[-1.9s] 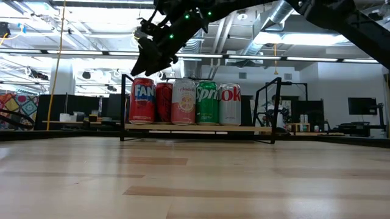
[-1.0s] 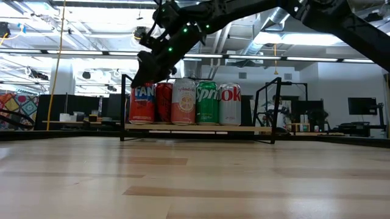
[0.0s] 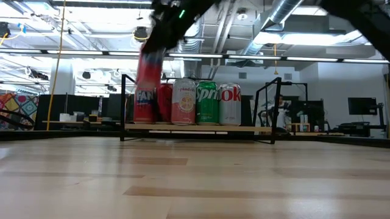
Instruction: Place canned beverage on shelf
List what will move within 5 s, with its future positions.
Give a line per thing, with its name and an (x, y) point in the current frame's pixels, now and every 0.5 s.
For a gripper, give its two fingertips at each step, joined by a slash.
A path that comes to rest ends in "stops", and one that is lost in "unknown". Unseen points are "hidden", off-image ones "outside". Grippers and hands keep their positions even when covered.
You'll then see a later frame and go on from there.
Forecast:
orange Fanta can: (150, 68) (211, 51) (232, 72) hidden hidden hidden hidden hidden hidden hidden hidden
robot's right gripper: (143, 53)/(151, 54) (219, 34)/(226, 35) (231, 70)/(238, 70) (225, 91)/(231, 91) (224, 95)/(231, 95) (224, 97)/(231, 98) (223, 98)/(231, 98) (221, 94)/(230, 94) (217, 71)/(224, 72) (183, 52)/(186, 50) (164, 73)/(164, 73)

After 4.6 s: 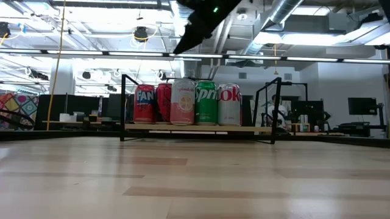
silver Diet Coke can: (229, 104) (229, 104) (229, 104) (229, 104) (229, 104) (230, 104) (230, 104) (231, 104) (235, 105) (240, 105) (242, 105)
robot's right gripper: (176, 54)/(178, 51) (163, 72)/(163, 72) (173, 80)/(173, 80) (180, 85)/(180, 85) (192, 73)/(192, 73) (213, 69)/(213, 69) (219, 82)/(219, 82) (223, 86)/(223, 86) (231, 87)/(231, 87) (237, 87)/(237, 87) (235, 78)/(235, 78)

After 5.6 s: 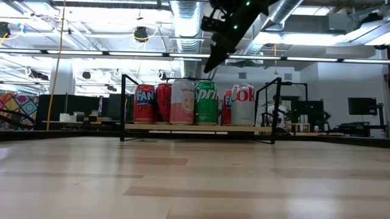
green Sprite can: (206, 103) (206, 103) (206, 103) (206, 103) (207, 103) (213, 105) (216, 111) (218, 114) stops
silver Diet Coke can: (243, 105) (243, 105) (243, 105) (243, 105) (243, 105) (243, 105) (243, 105) (244, 105) (244, 105) (246, 104) (256, 104)
robot's right gripper: (204, 70)/(204, 70) (212, 79)/(212, 79) (208, 73)/(208, 73) (204, 71)/(204, 71) (205, 84)/(205, 84) (219, 85)/(219, 85) (219, 86)/(219, 86) (212, 74)/(213, 72) (208, 90)/(219, 85) (209, 99)/(224, 98) (214, 109)/(229, 106)

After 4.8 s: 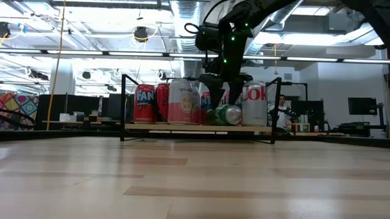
green Sprite can: (224, 115) (218, 115) (218, 115) (218, 109) (233, 92) (227, 87) (235, 96) (244, 104) (246, 105) (243, 111) (238, 119)
silver Diet Coke can: (254, 104) (258, 103) (258, 103) (266, 109) (293, 131) (286, 131) (283, 131) (287, 132) (291, 132) stops
robot's right gripper: (213, 108)/(228, 105) (216, 115)/(231, 113) (220, 117)/(230, 115) (228, 109)/(236, 106) (253, 86)/(252, 82) (242, 78)/(228, 70) (246, 76)/(231, 72) (258, 86)/(242, 84) (264, 90)/(241, 86) (260, 87)/(234, 79) (258, 88)/(234, 78)

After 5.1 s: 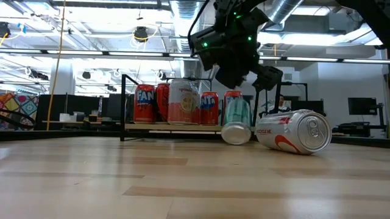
green Sprite can: (237, 121) (246, 131) (247, 131) (250, 131) (251, 121) (239, 83) (251, 95) (256, 104) (255, 105) (253, 105) (251, 105)
silver Diet Coke can: (293, 132) (301, 132) (306, 132) (317, 132) (336, 133) (339, 133) (325, 132) (315, 132) (309, 132) (313, 132) (318, 132)
robot's right gripper: (257, 88)/(234, 76) (237, 89)/(238, 77) (263, 113)/(250, 107) (270, 141)/(257, 133) (270, 140)/(260, 132) (250, 86)/(230, 78) (262, 91)/(244, 90) (268, 97)/(248, 95) (267, 99)/(245, 96) (264, 101)/(240, 96) (261, 100)/(234, 92)

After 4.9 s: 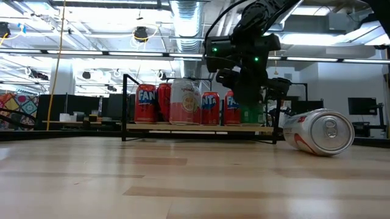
robot's right gripper: (262, 100)/(236, 93) (257, 101)/(231, 89) (251, 101)/(227, 82) (219, 65)/(239, 47) (227, 37)/(252, 35) (234, 65)/(254, 61) (231, 69)/(247, 66) (226, 70)/(241, 69) (238, 94)/(255, 93) (238, 94)/(250, 94) (248, 94)/(250, 92)

